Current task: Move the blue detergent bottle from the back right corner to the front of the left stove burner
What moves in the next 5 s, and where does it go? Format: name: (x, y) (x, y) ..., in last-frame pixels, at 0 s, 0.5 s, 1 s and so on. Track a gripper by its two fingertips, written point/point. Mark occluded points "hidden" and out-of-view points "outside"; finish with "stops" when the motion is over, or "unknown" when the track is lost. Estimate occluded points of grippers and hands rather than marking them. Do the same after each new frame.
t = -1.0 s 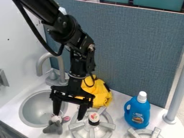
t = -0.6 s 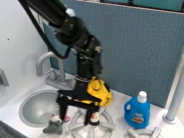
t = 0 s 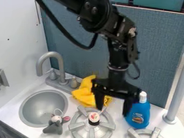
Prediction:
blue detergent bottle: (138, 111) (138, 111) (138, 111) (138, 111) (138, 111) (136, 111) (124, 110) (109, 114) (100, 123) (91, 132) (86, 137)
black robot gripper: (99, 110)/(125, 116) (117, 102)/(142, 105) (124, 99)/(147, 103) (129, 99)/(151, 104) (131, 100)/(149, 104) (132, 101)/(146, 104) (121, 100)/(133, 103) (105, 105)/(117, 108) (95, 118)/(108, 120) (86, 130)/(99, 131) (79, 137)/(95, 137)

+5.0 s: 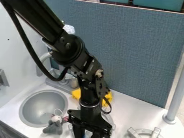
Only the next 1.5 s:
black robot gripper: (79, 137)/(95, 137) (70, 137)/(93, 137) (62, 114)/(87, 119) (78, 92)/(99, 97)

